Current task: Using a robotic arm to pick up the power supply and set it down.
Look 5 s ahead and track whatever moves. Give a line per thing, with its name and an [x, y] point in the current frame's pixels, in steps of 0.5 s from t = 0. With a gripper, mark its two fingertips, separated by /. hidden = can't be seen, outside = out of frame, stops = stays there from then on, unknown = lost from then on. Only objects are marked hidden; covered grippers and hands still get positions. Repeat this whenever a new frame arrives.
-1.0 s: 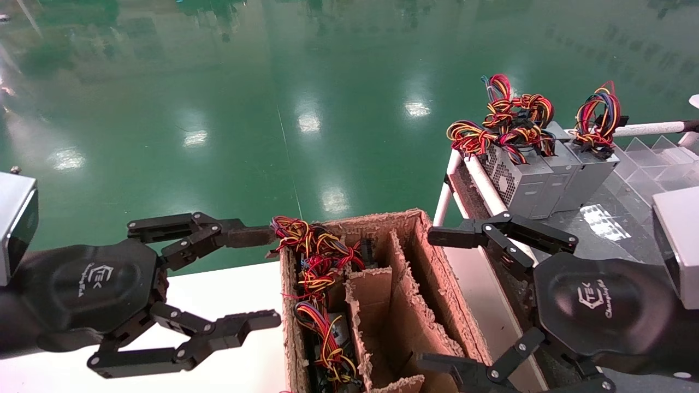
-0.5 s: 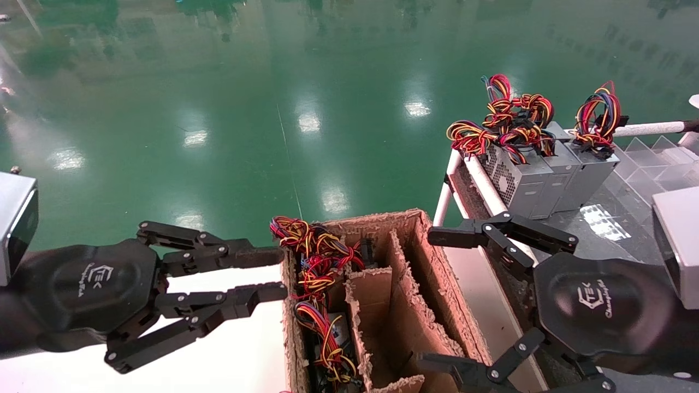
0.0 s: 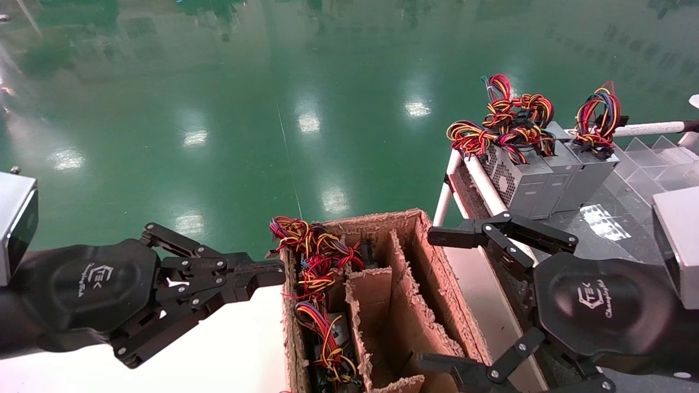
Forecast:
grey power supply with cables: hidden hidden hidden hidden hidden [301, 389] [316, 378] [359, 347] [450, 299] [563, 247] [619, 220]
robot's left gripper: [286, 279]/[286, 266] [286, 276]/[286, 268] [284, 291]/[284, 255] [275, 318]/[274, 234] [265, 335]/[266, 225] stops
robot's right gripper: [421, 358]/[427, 259] [422, 358]/[429, 265] outside/[386, 353] outside outside outside outside [362, 322]/[364, 313] [489, 175]/[491, 169] [621, 121]/[624, 116] [651, 140]/[654, 137]

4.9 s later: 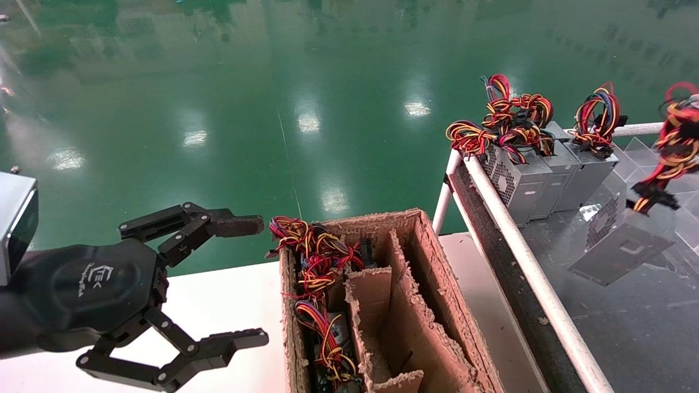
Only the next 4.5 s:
grey power supply with cables: [631, 219] [577, 217] [551, 197] [543, 201] [537, 204] stops
robot's right gripper: [659, 135]/[663, 131] [607, 136]/[611, 133] [565, 121]/[568, 118] [546, 132]/[550, 127] [546, 136]/[558, 121] [535, 144]/[558, 112] [510, 170]/[534, 125] [476, 215]/[494, 158] [436, 304]/[446, 223] [416, 384]/[420, 275]

